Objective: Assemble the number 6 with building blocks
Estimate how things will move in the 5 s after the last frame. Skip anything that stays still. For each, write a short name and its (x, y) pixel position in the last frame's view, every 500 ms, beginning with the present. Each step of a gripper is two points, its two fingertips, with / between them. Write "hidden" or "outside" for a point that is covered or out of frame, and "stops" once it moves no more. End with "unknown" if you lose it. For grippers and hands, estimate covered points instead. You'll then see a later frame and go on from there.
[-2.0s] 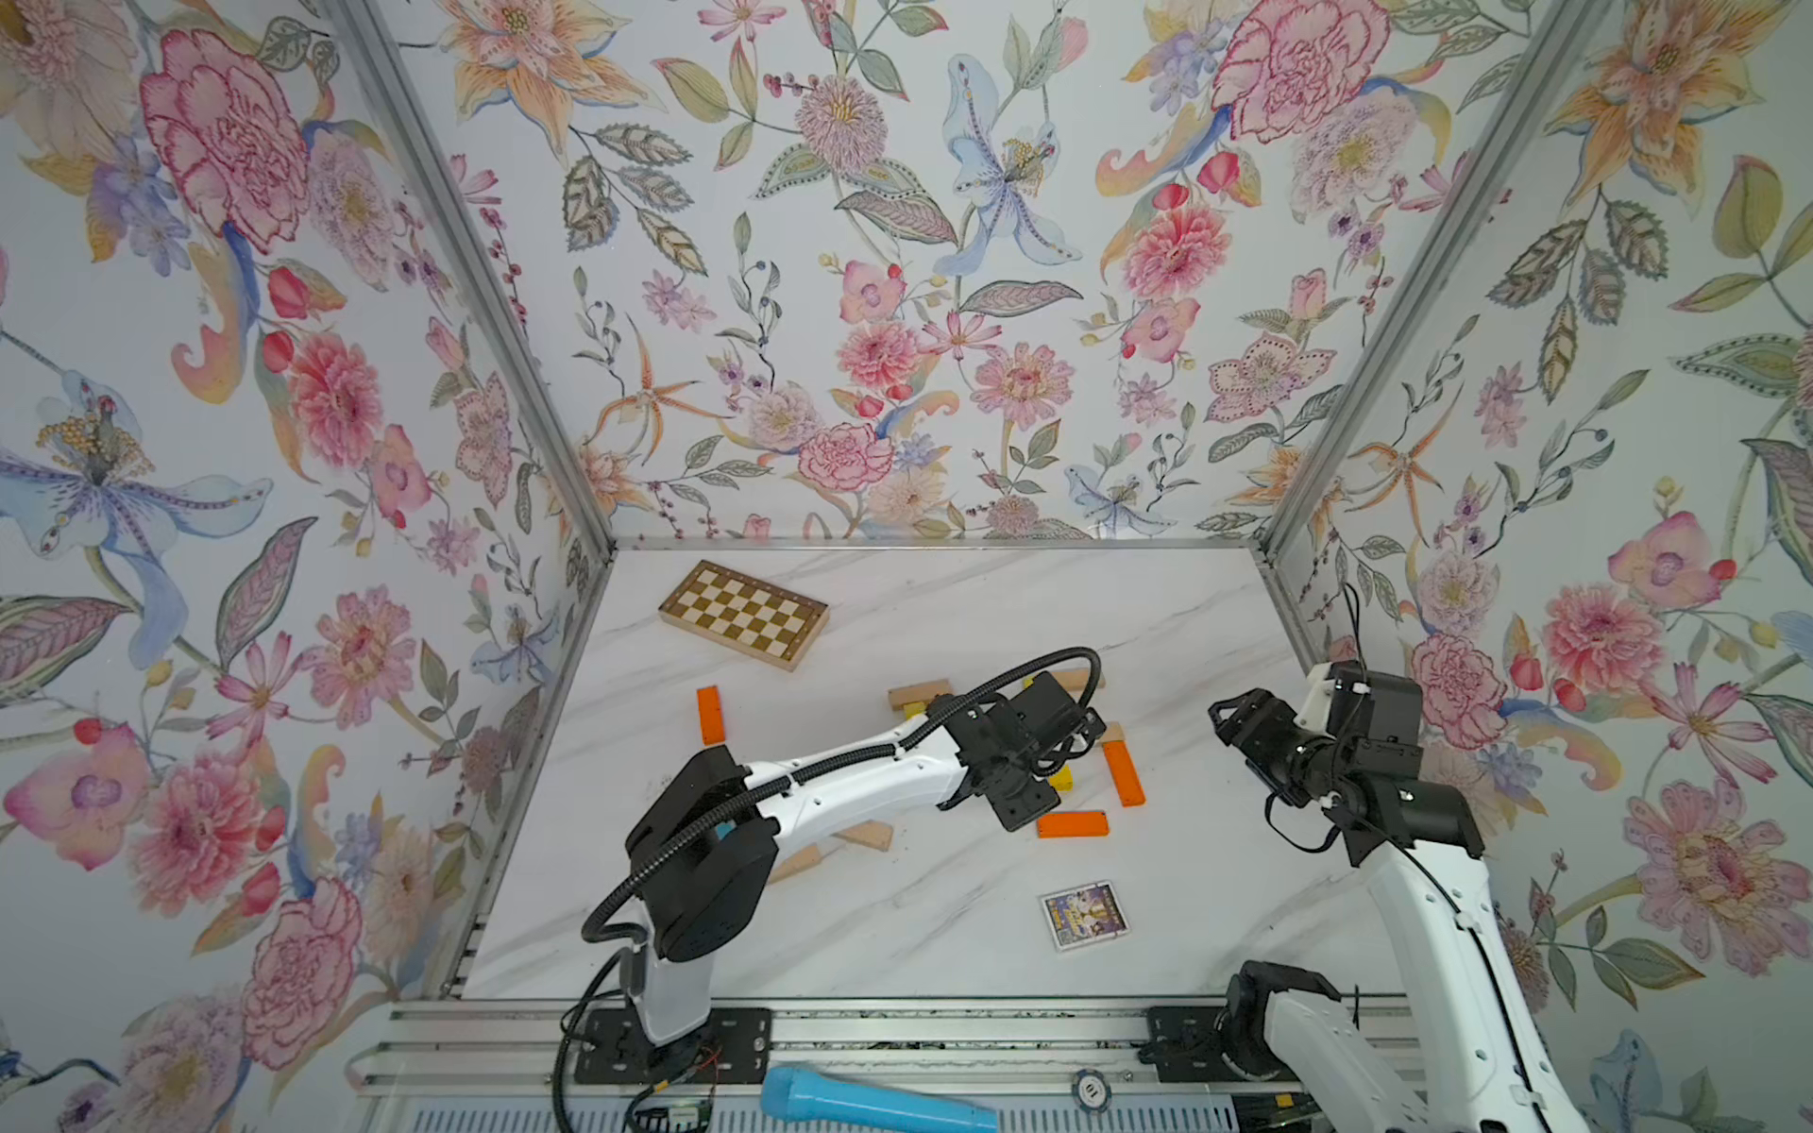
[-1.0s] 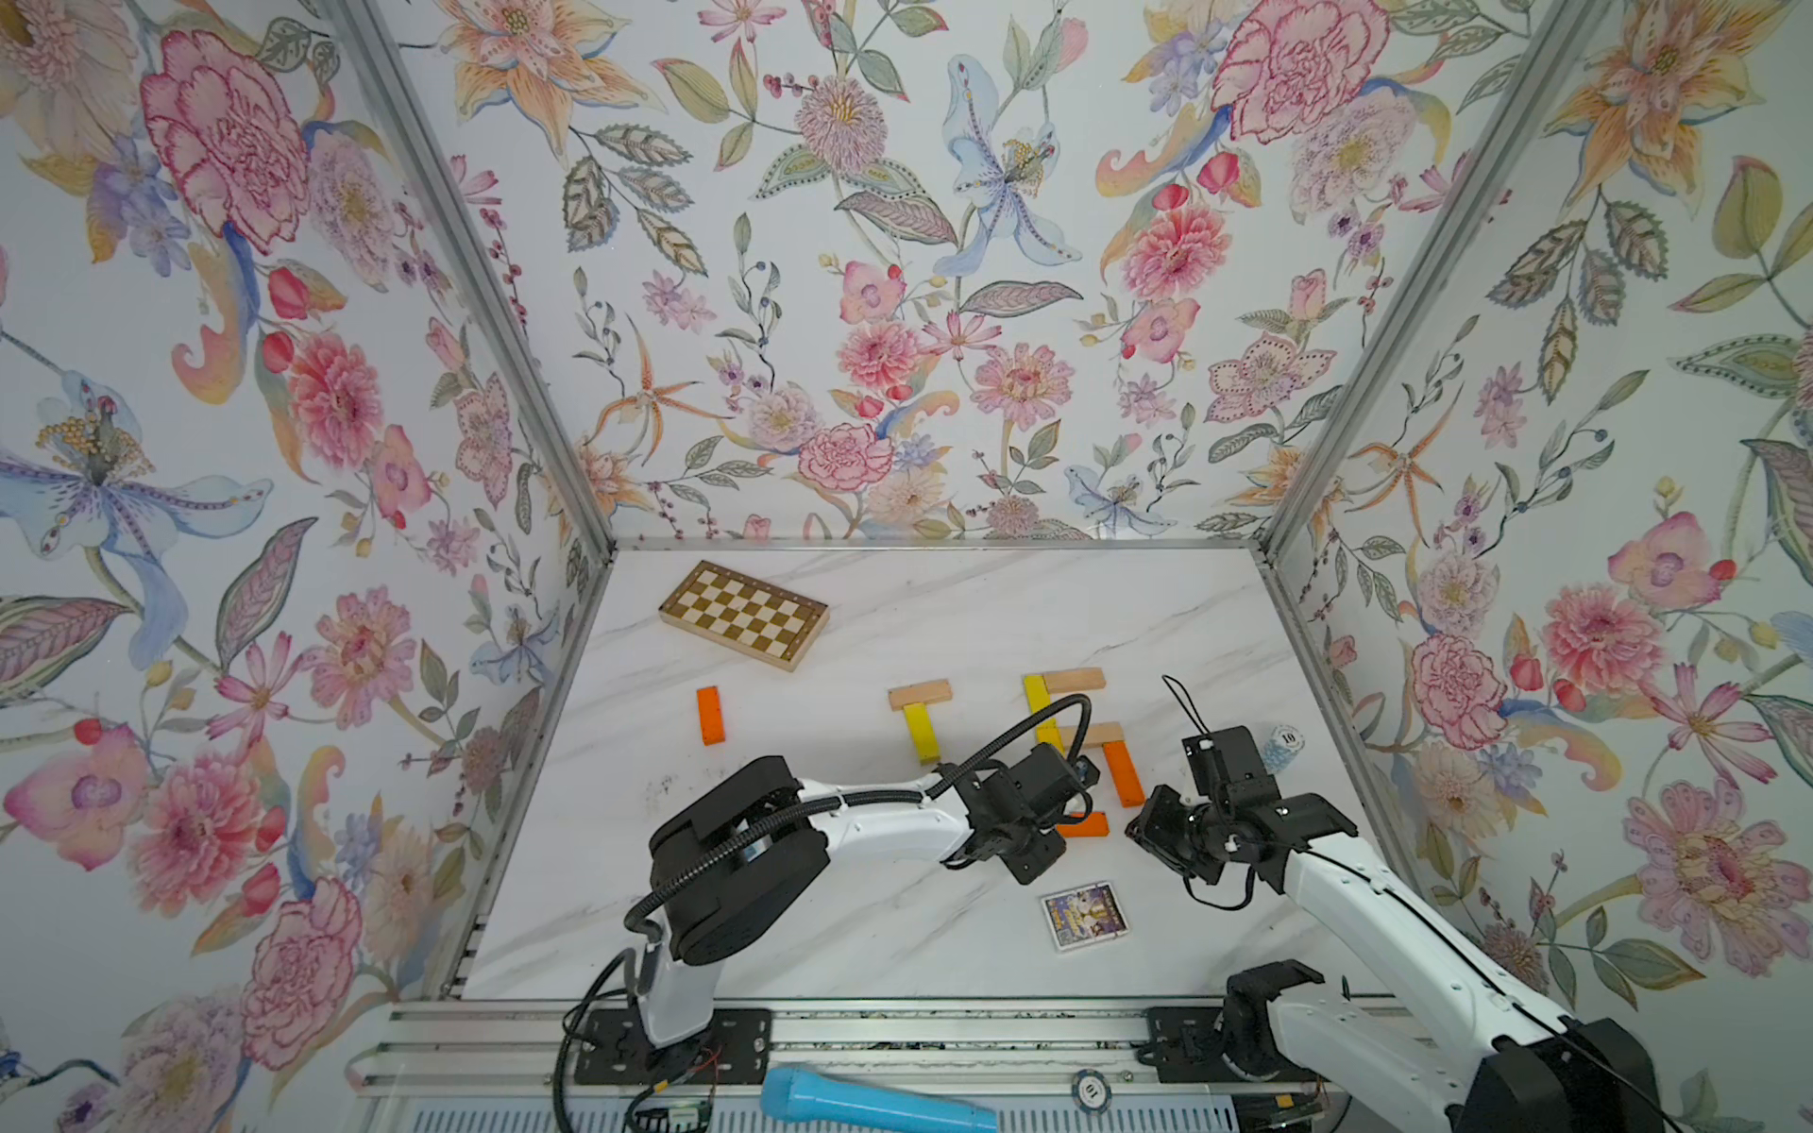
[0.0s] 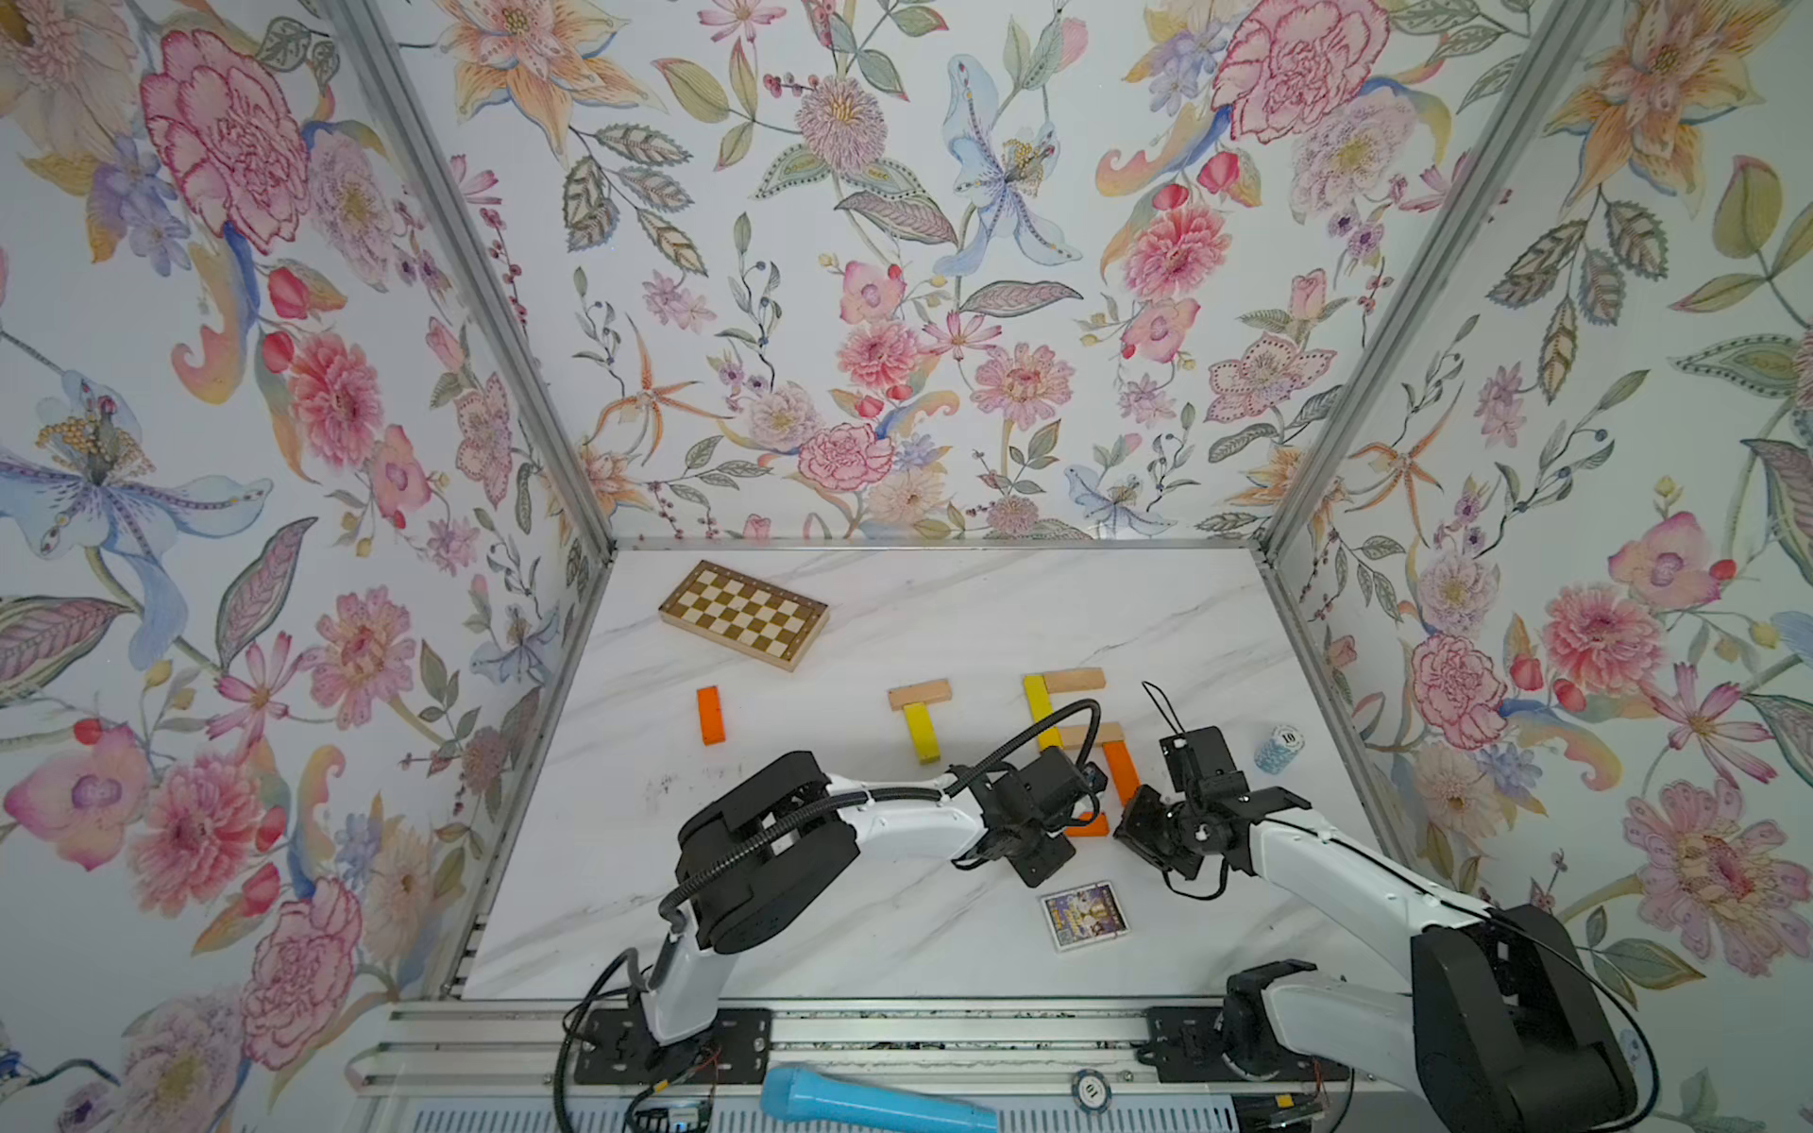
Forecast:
robot's left gripper: (1047, 846)/(1048, 847) (1058, 846)/(1059, 847) (1050, 822)/(1051, 823) (1038, 823)/(1039, 823) (1031, 827)/(1032, 827) (1019, 816)/(1020, 817) (1027, 803)/(1028, 804) (1031, 806)/(1032, 806) stops

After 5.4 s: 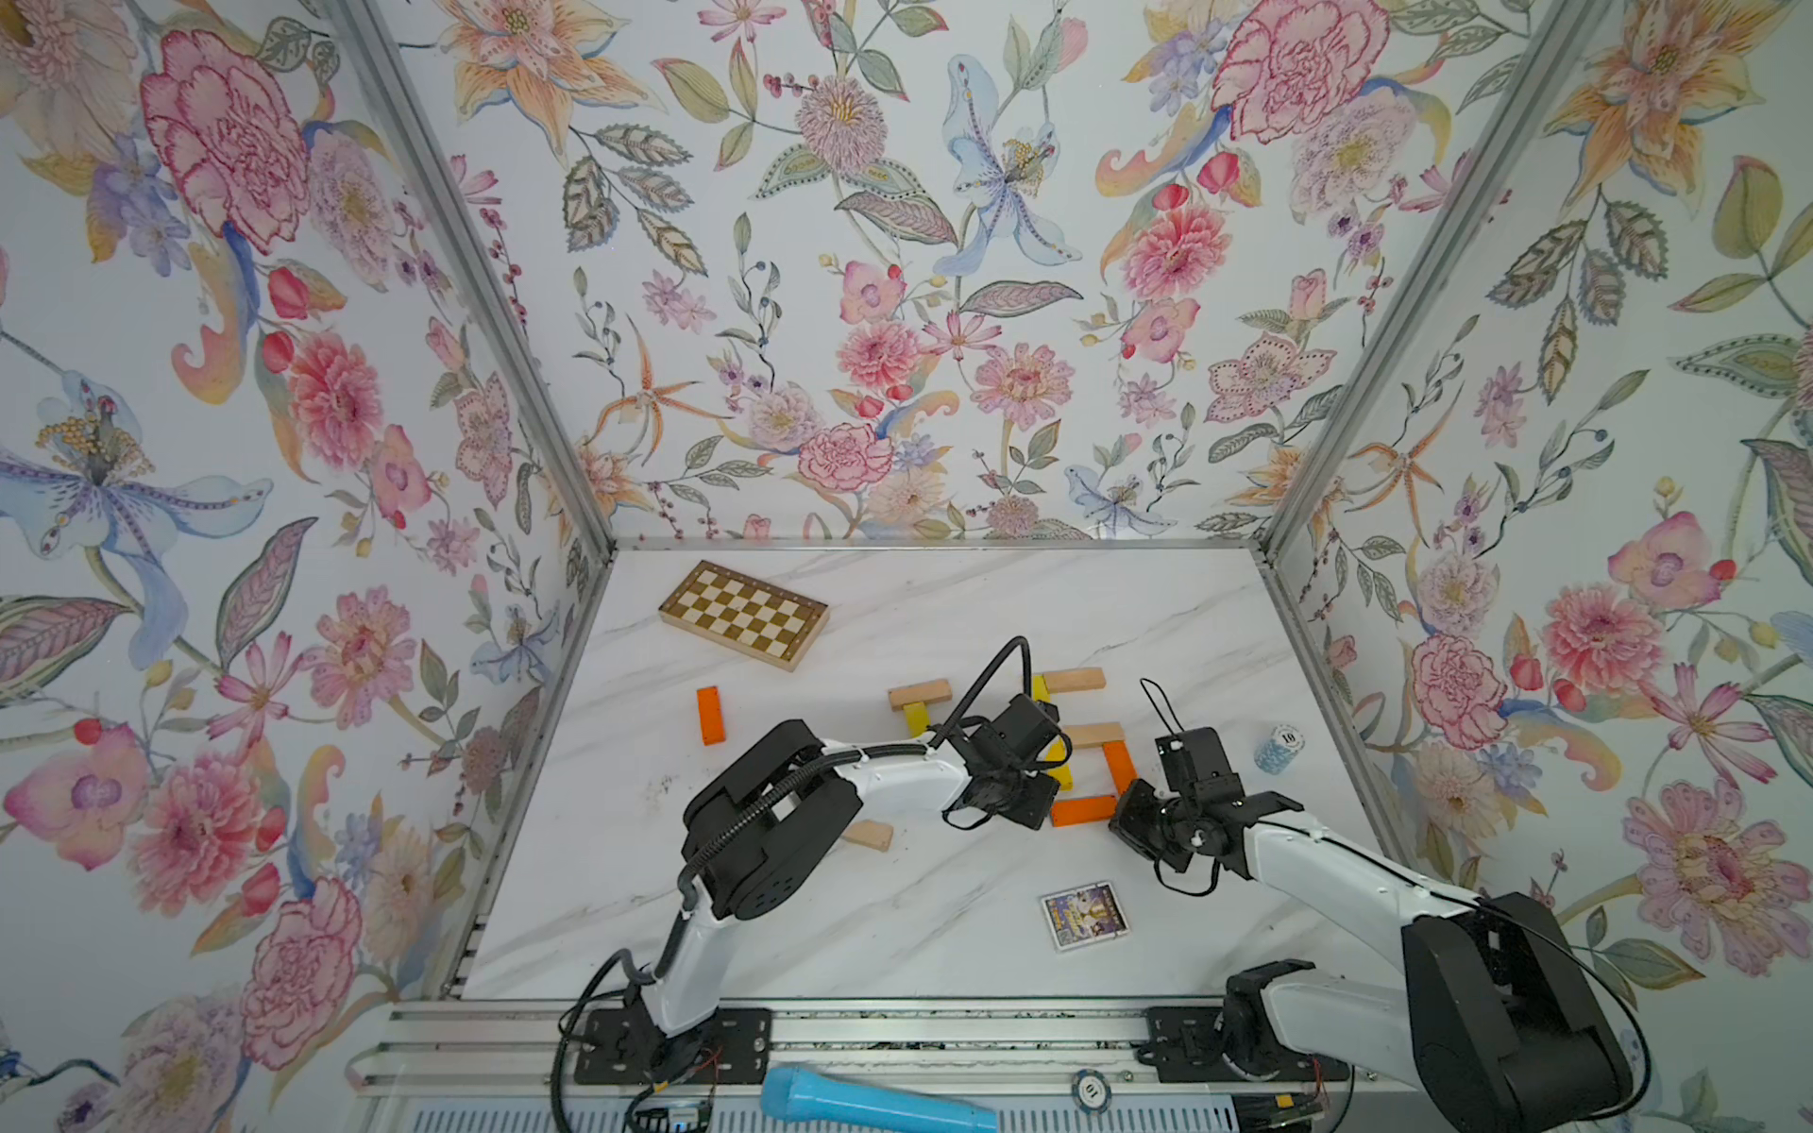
robot's left gripper: (1037, 801)/(1038, 801) (970, 745)/(1018, 762) (865, 691)/(936, 705) (848, 706)/(917, 723) stops
robot's right gripper: (1110, 825)/(1114, 828) (1100, 813)/(1129, 828) (1046, 817)/(1086, 831) (1037, 831)/(1076, 845) (1044, 825)/(1077, 837) (1050, 820)/(1080, 831) (1050, 818)/(1079, 827) (1044, 810)/(1080, 819) (1058, 827)/(1098, 835) stops

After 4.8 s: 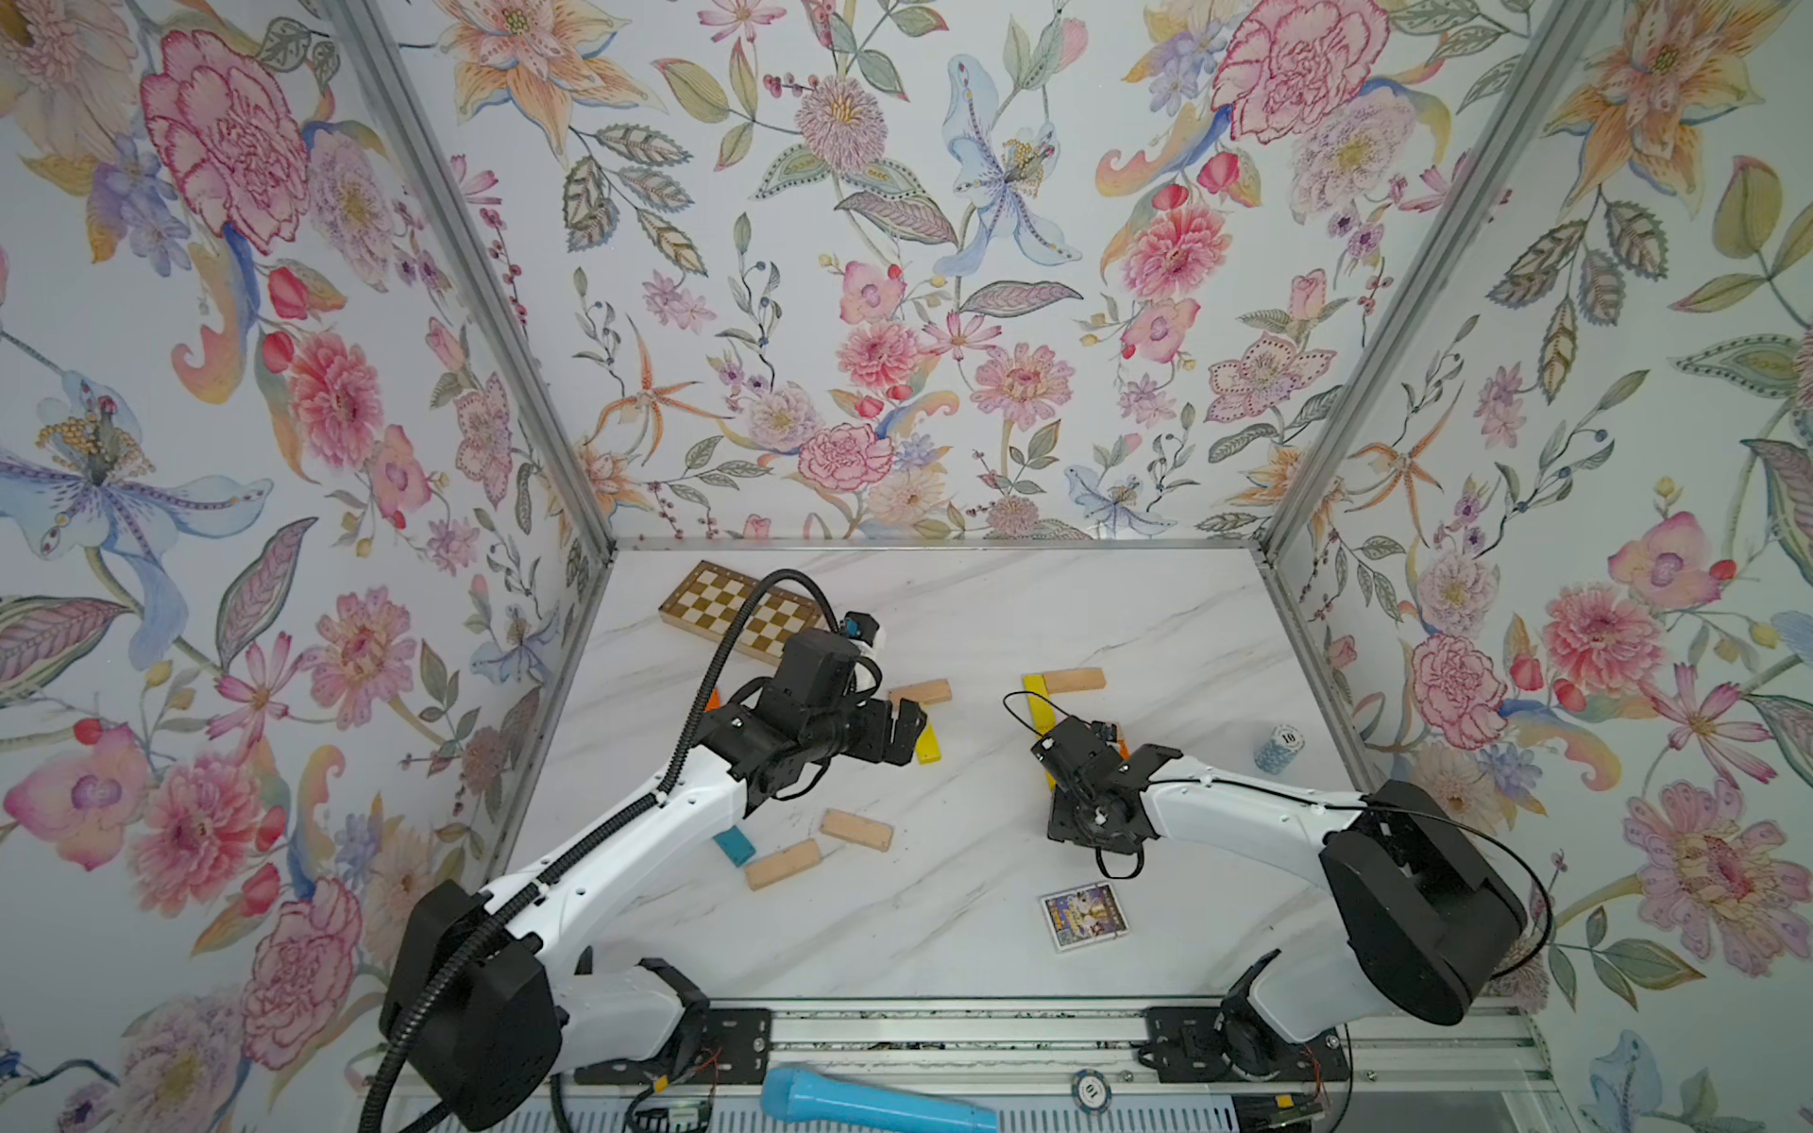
robot's left gripper: (855, 703)/(922, 719) (856, 704)/(923, 719) (857, 703)/(921, 718) (863, 704)/(918, 717) (863, 705)/(918, 718) (866, 709)/(919, 722) (927, 764)/(960, 775) (1011, 800)/(1030, 807) (1034, 811)/(1047, 816) (1049, 807)/(1057, 809) (1049, 806)/(1056, 808)
robot's right gripper: (1061, 823)/(1102, 831) (1061, 818)/(1100, 825) (1061, 824)/(1100, 829) (1088, 838)/(1104, 841) (1101, 823)/(1114, 827) (1106, 816)/(1118, 820) (1162, 766)/(1175, 773) (1183, 773)/(1194, 781) (1164, 793)/(1174, 800) stops

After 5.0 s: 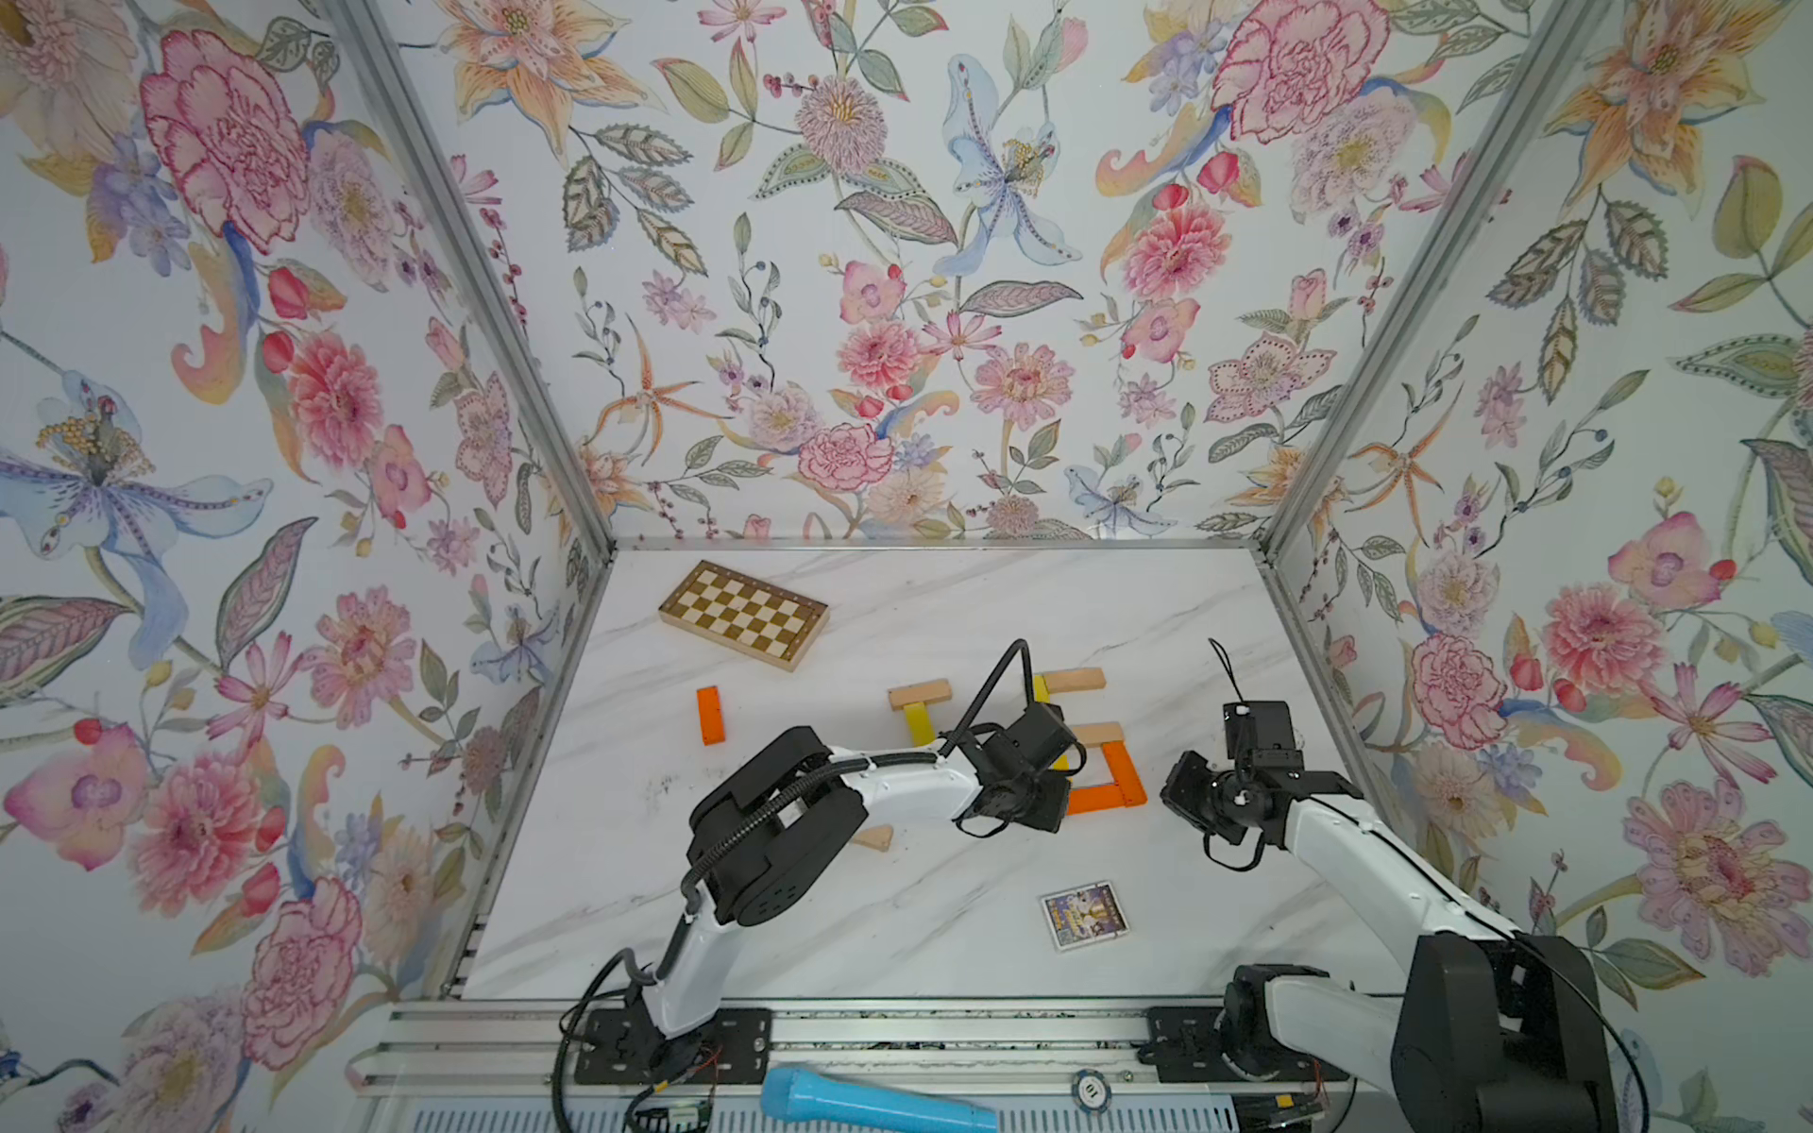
yellow block: (921, 731) hidden (921, 731) (921, 731) (921, 731) (921, 731) (921, 731) (922, 731) (914, 734) (891, 736) (884, 731)
robot's left gripper: (1049, 806)/(1056, 808) (983, 730)/(1014, 736) (900, 696)/(958, 703) (883, 704)/(941, 709) (877, 706)/(935, 711) (834, 704)/(905, 708) (758, 703)/(833, 700) (724, 711)/(800, 705) (686, 706)/(763, 693) stops
robot's right gripper: (1162, 793)/(1171, 800) (1103, 811)/(1109, 815) (1077, 834)/(1079, 834) (1067, 821)/(1069, 821) (1067, 816)/(1070, 817) (1045, 776)/(1060, 780) (934, 714)/(974, 714) (911, 722)/(946, 719) (903, 733)/(918, 731) (873, 726)/(889, 724) (864, 722)/(896, 719)

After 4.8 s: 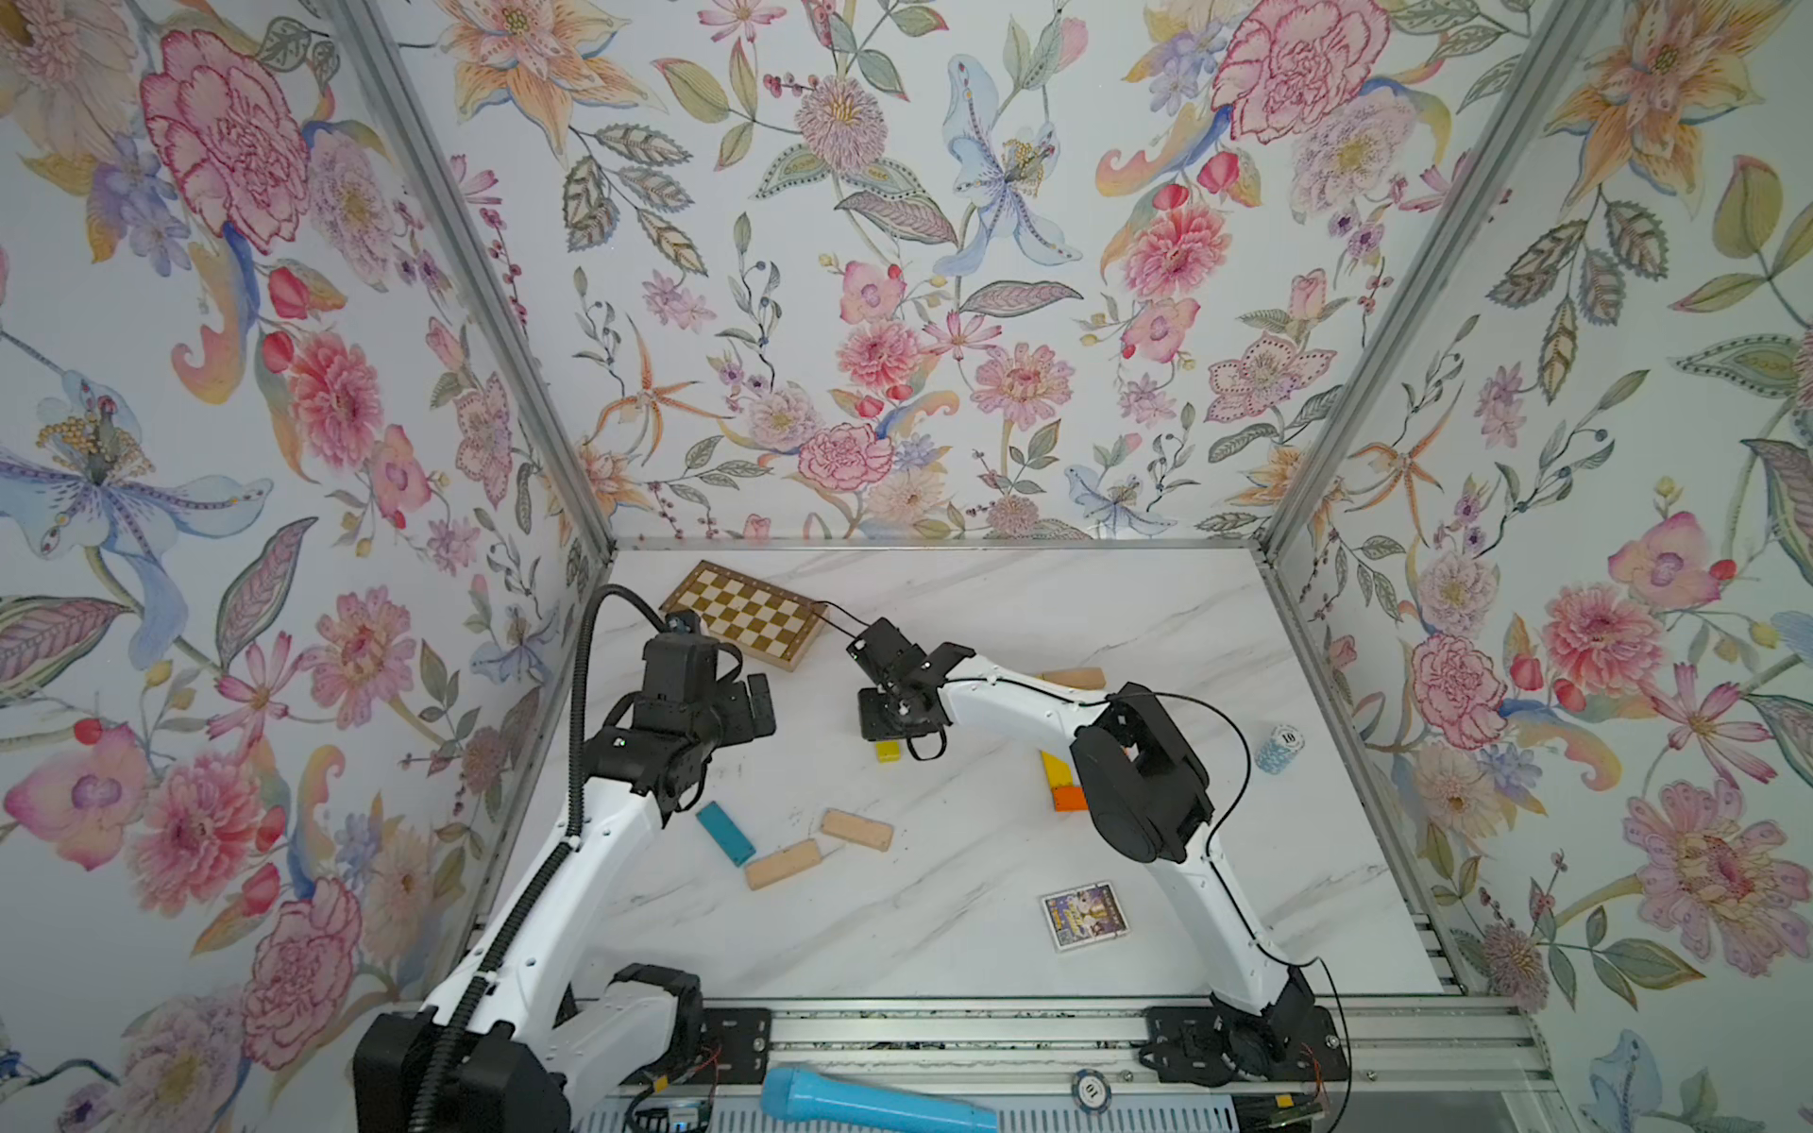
robot's left gripper: (684, 707)/(760, 693) (707, 718)/(777, 702) (810, 760)/(848, 760) (871, 774)/(879, 775) (882, 763)/(886, 763) (887, 754)/(890, 754) (852, 722)/(872, 720) (826, 720)/(847, 716) (843, 716)/(857, 713) (858, 705)/(870, 703) (860, 702)/(871, 700)
robot's right gripper: (869, 725)/(892, 723) (875, 696)/(906, 695) (963, 668)/(984, 673) (968, 672)/(988, 678) (962, 671)/(982, 677) (963, 675)/(983, 681) (961, 687)/(981, 693) (958, 683)/(975, 690) stops

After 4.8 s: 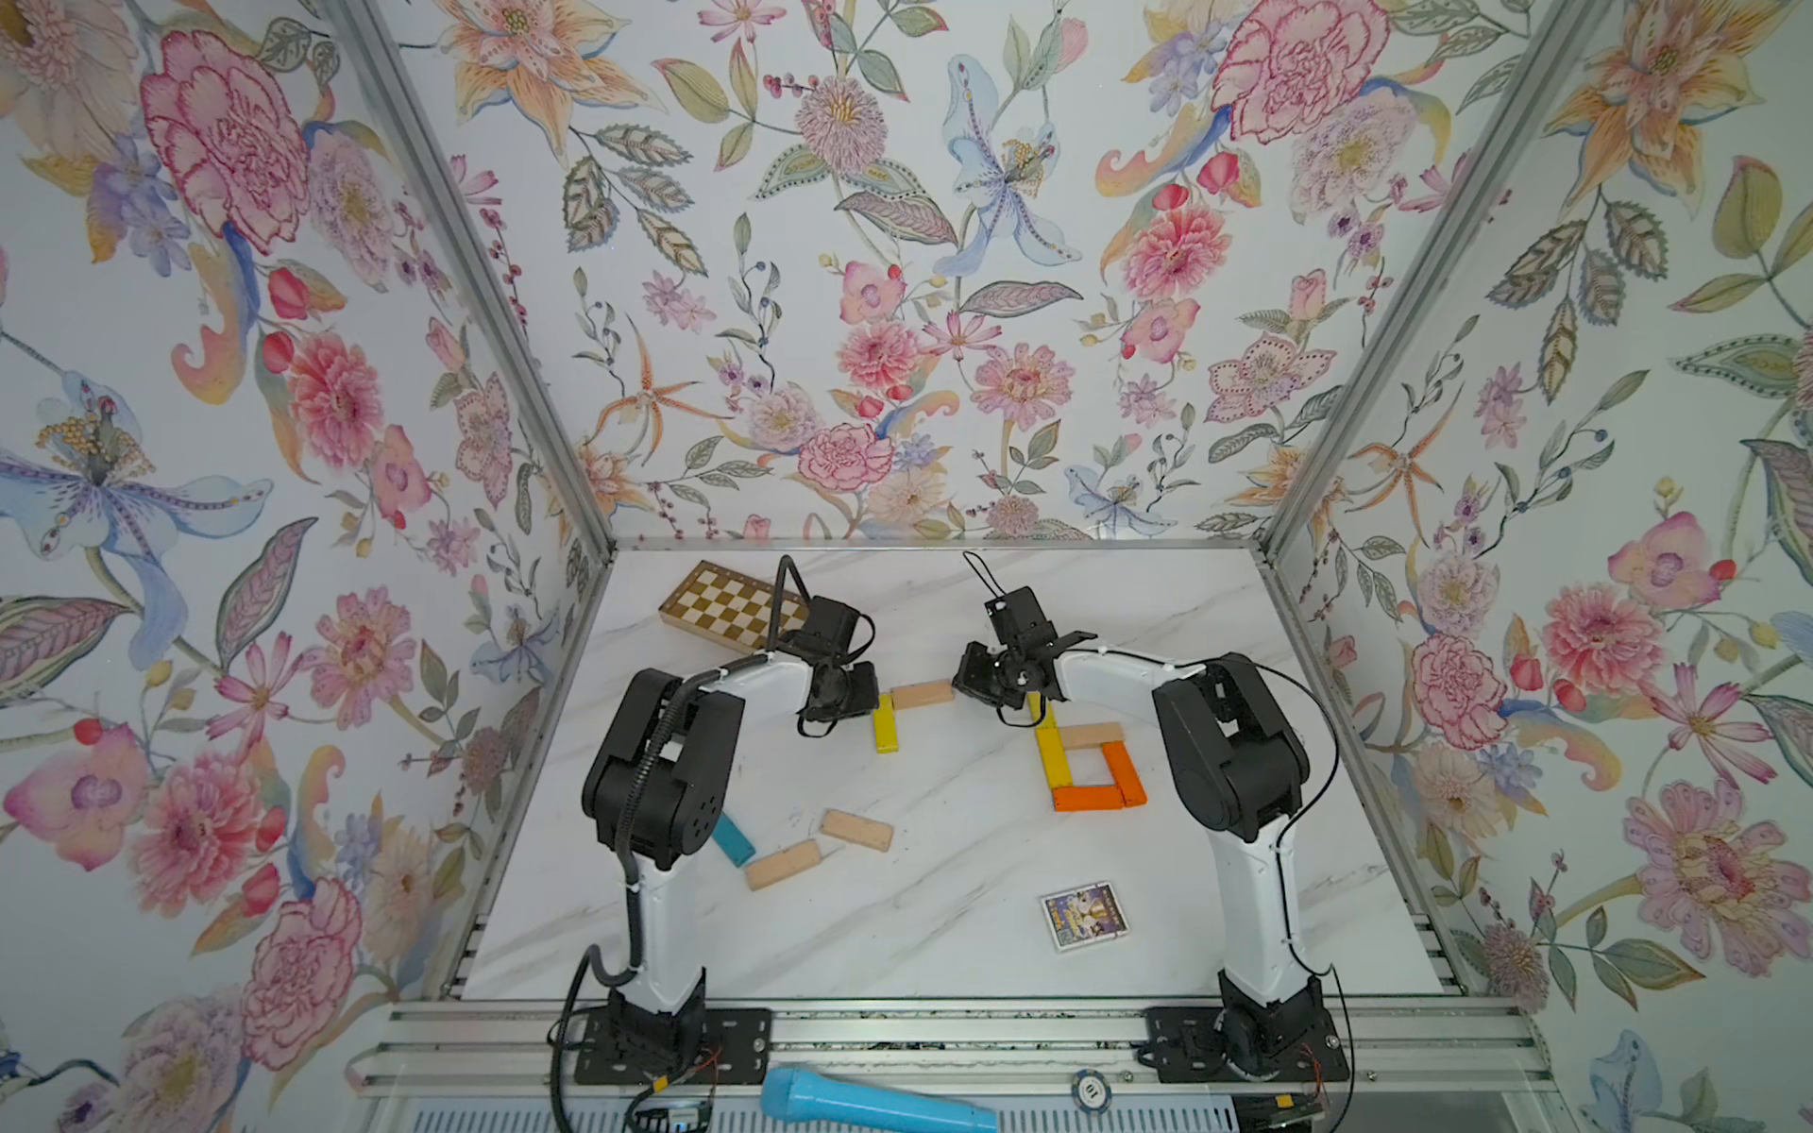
robot's right gripper: (952, 682)/(962, 687) (947, 685)/(957, 689) (947, 686)/(956, 690) (961, 675)/(975, 681) (981, 669)/(998, 676) (984, 676)/(1002, 683) (985, 676)/(1003, 683) (988, 674)/(1007, 681) (998, 682)/(1016, 689) (990, 683)/(1008, 690) (973, 686)/(991, 692)

